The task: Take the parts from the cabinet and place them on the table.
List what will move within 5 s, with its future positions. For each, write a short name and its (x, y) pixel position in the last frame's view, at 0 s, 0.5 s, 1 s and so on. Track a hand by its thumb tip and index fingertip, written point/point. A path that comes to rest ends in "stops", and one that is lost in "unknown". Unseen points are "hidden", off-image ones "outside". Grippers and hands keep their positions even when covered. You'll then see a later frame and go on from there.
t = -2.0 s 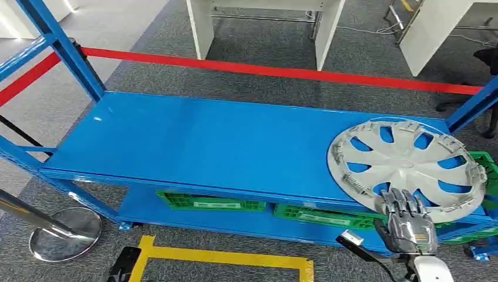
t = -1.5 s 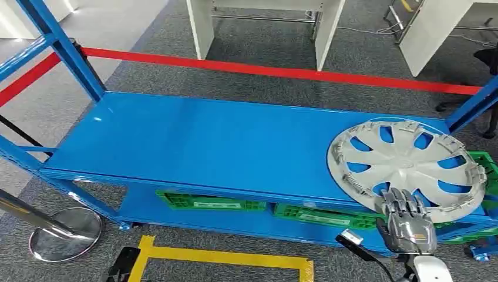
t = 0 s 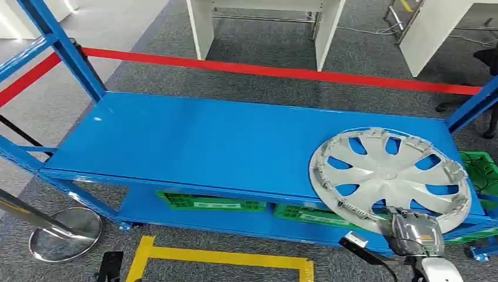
grey plastic hubcap: (391, 181) (372, 175) (354, 168) (339, 160) (343, 156) (320, 155) (249, 164) (221, 178) (215, 184) (217, 185) (219, 184)
right robot hand: (383, 220)/(387, 207) (372, 214)/(366, 195) (361, 207)/(346, 182) (354, 200)/(333, 178) (360, 199)/(339, 177) (351, 202)/(335, 175) (307, 215)/(300, 182) (286, 225)/(276, 192) (279, 229)/(268, 197) (277, 229)/(267, 198) (275, 228)/(268, 196)

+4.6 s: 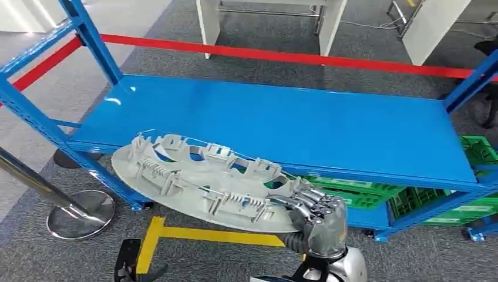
grey plastic hubcap: (218, 185) (219, 184) (219, 186) (221, 187) (223, 187) (227, 191) (246, 201) (255, 199) (253, 192) (250, 186) (252, 187)
right robot hand: (277, 229)/(267, 198) (275, 228)/(267, 196) (272, 228)/(267, 196) (273, 229)/(266, 198) (274, 229)/(266, 199) (275, 231)/(266, 202) (286, 243)/(284, 212) (300, 246)/(293, 213) (299, 240)/(295, 207) (299, 234)/(292, 200) (301, 235)/(294, 201)

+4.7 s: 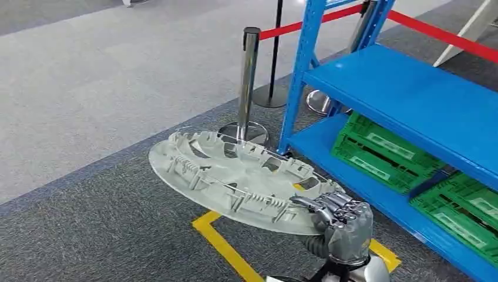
grey plastic hubcap: (249, 184) (254, 189) (247, 187) (244, 187) stops

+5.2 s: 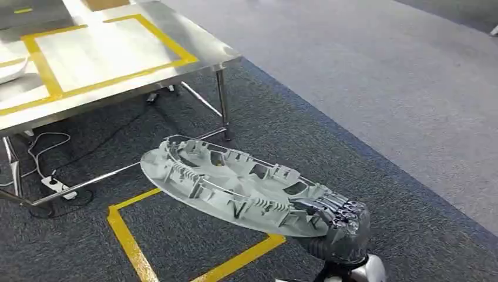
grey plastic hubcap: (240, 188) (243, 187) (245, 185) (249, 184) (252, 183) (255, 183) (256, 186) (260, 185) (261, 187) stops
right robot hand: (297, 235)/(289, 201) (298, 234)/(294, 199) (301, 234)/(299, 199) (305, 235)/(303, 199) (308, 236)/(308, 199) (310, 238)/(310, 201) (312, 241)/(312, 203) (315, 240)/(313, 202) (316, 242)/(315, 204) stops

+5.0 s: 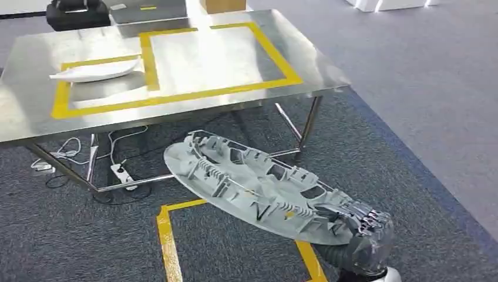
grey plastic hubcap: (262, 189) (270, 189) (268, 155) (265, 121) (263, 87) (236, 69) (234, 96) (246, 104) (239, 108) (229, 116) (226, 120)
right robot hand: (315, 243)/(314, 206) (324, 241)/(328, 205) (328, 209)/(333, 171) (332, 176)/(338, 137) (336, 144)/(343, 104) (265, 93)/(249, 64) (240, 105)/(218, 85) (238, 117)/(218, 99) (238, 121)/(223, 100) (237, 127)/(215, 106) (246, 140)/(223, 116)

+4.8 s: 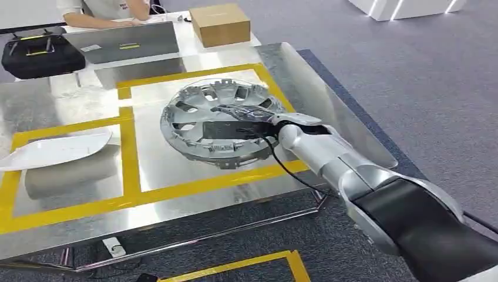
grey plastic hubcap: (223, 121) (231, 119) (238, 118) (245, 116) (242, 102) (239, 88) (229, 76) (215, 66) (200, 55) (165, 49) (99, 59)
right robot hand: (236, 130)/(211, 109) (262, 155)/(241, 126) (288, 179)/(272, 143) (314, 204)/(303, 160) outside outside outside outside outside outside outside

